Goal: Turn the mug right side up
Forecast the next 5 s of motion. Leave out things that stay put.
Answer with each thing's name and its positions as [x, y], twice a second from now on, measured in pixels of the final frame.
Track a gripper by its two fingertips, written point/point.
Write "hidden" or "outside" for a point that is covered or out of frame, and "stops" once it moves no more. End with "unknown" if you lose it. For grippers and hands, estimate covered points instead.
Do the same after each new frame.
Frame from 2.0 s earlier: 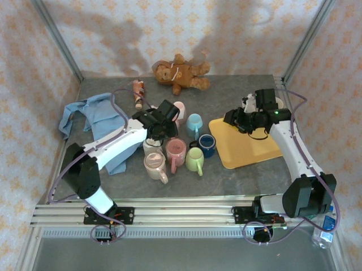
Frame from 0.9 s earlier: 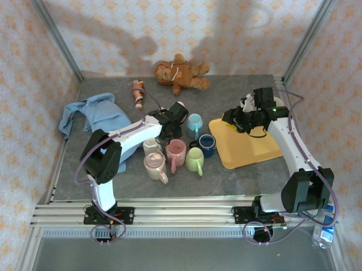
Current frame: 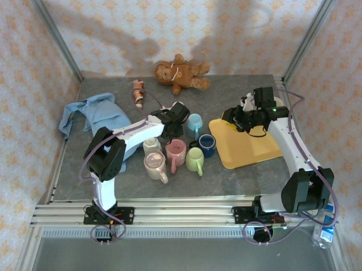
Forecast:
light pink mug with lettering: [168, 125] [168, 125] [167, 124] [167, 111] [168, 99] [173, 83] [177, 70] [177, 66] [178, 62] [177, 59] [173, 62]
robot's left gripper: [169, 132]/[175, 131] [169, 133]/[173, 133] [167, 131]/[169, 131] [163, 121]/[165, 121] [163, 110]/[166, 110] [168, 91]/[171, 91] [174, 82]/[176, 82] [176, 77]/[178, 77] [177, 76]/[179, 76] [177, 73]/[179, 73] [171, 77]/[179, 77]
robot's right gripper: [222, 119]/[227, 124] [222, 118]/[227, 123] [222, 118]/[227, 122] [221, 116]/[226, 120] [211, 111]/[215, 116] [198, 100]/[200, 103] [194, 90]/[193, 93] [188, 90]/[186, 93] [183, 82]/[180, 85] [183, 77]/[181, 78] [181, 78]/[181, 79]

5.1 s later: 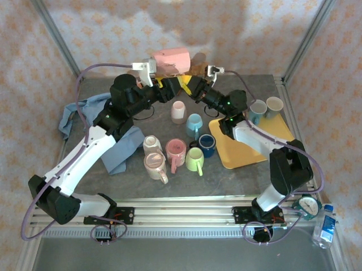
light pink mug with lettering: [172, 63] [177, 67] [200, 86] [222, 108] hidden hidden [281, 122] [283, 119] [284, 118] [285, 116] [287, 115]
robot's left gripper: [170, 78]/[180, 78] [160, 84]/[173, 83] [161, 93]/[173, 94] [167, 102]/[179, 104] [180, 111]/[190, 116] [187, 118]/[195, 125] [188, 119]/[196, 126] [186, 122]/[195, 129] [185, 121]/[194, 128] [182, 119]/[192, 126] [167, 117]/[179, 118]
robot's right gripper: [181, 78]/[181, 79] [189, 81]/[189, 82] [209, 97]/[210, 98] [228, 117]/[230, 118] [255, 128]/[256, 128] [276, 139]/[277, 140] [280, 135]/[281, 136] [281, 128]/[282, 129] [280, 124]/[282, 125] [278, 121]/[286, 125] [261, 115]/[269, 120]

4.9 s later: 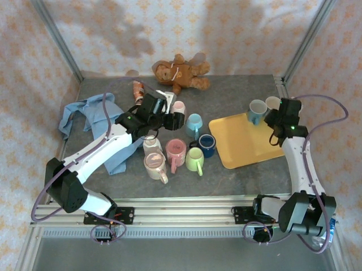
robot's left gripper: [170, 115]/[182, 118] [154, 126]/[166, 123] [166, 127]/[178, 124] [192, 126]/[201, 124] [193, 129]/[201, 127] [192, 130]/[198, 129] [193, 130]/[198, 130] [192, 132]/[195, 131] [188, 131]/[195, 130] [188, 127]/[194, 126] [189, 127]/[194, 127]
robot's right gripper: [272, 116]/[280, 121] [234, 122]/[242, 125] [220, 127]/[228, 128] [232, 122]/[240, 126] stops

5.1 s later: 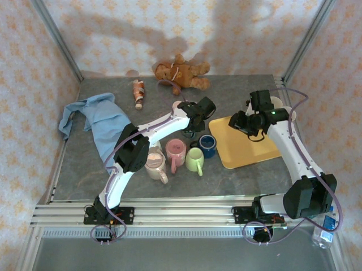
light blue mug: [190, 125] [190, 125] [190, 125] [190, 122] [188, 112] [185, 96] [182, 76] [183, 69] [184, 65] stops
robot's left gripper: [189, 127]/[194, 127] [189, 128]/[194, 127] [189, 129]/[193, 129] [190, 128]/[192, 128] [189, 116]/[190, 116] [184, 105]/[186, 104] [183, 86]/[184, 86] [187, 79]/[187, 79] [188, 76]/[188, 76] stops
robot's right gripper: [232, 124]/[239, 128] [232, 125]/[239, 128] [232, 125]/[239, 128] [231, 125]/[237, 128] [228, 123]/[234, 128] [218, 114]/[222, 120] [204, 93]/[204, 99] [199, 83]/[196, 90] [201, 78]/[196, 85] [197, 75]/[193, 80] [192, 77]/[192, 78]

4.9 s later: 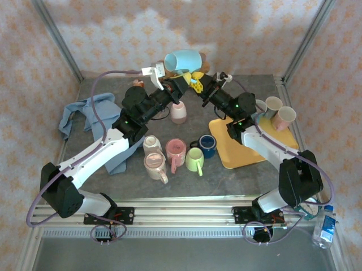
light blue mug: [183, 63] [184, 70] [212, 86] [234, 106] [241, 116] stops
robot's left gripper: [188, 75]/[188, 75] [181, 82]/[191, 82] [164, 91]/[177, 90] [160, 104]/[175, 106] [161, 109]/[176, 112] [162, 112]/[176, 116] [161, 113]/[176, 117] [158, 115]/[173, 118] [150, 120]/[164, 120] [139, 141]/[155, 138] [141, 150]/[157, 146]
robot's right gripper: [192, 76]/[192, 76] [193, 80]/[193, 81] [214, 92]/[214, 92] [240, 114]/[241, 114] [244, 124]/[245, 124] [246, 123]/[247, 123] [245, 122]/[245, 122] [241, 121]/[247, 121] [244, 114]/[254, 115] [240, 126]/[249, 128] [239, 127]/[248, 129]

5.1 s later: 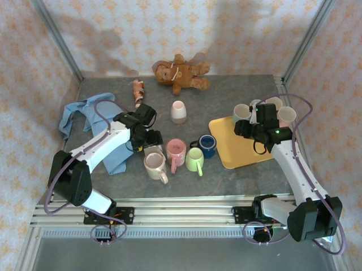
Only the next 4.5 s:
white mug: [153, 146] [163, 132] [167, 126] [167, 126] [167, 126] [167, 126] [167, 125] [166, 122] [163, 106] [160, 93]
robot's left gripper: [143, 148]/[158, 143] [157, 125]/[170, 120] [159, 124]/[171, 119] [170, 131]/[178, 127] [169, 132]/[176, 129] [168, 131]/[174, 128] [169, 132]/[172, 131] [169, 129]/[171, 128] [163, 109]/[165, 108] [156, 100]/[158, 99]
robot's right gripper: [238, 127]/[248, 129] [238, 128]/[248, 130] [239, 127]/[248, 130] [239, 126]/[247, 129] [237, 128]/[245, 131] [236, 127]/[244, 130] [236, 127]/[244, 130] [233, 126]/[241, 129] [228, 124]/[235, 128] [208, 112]/[213, 117]

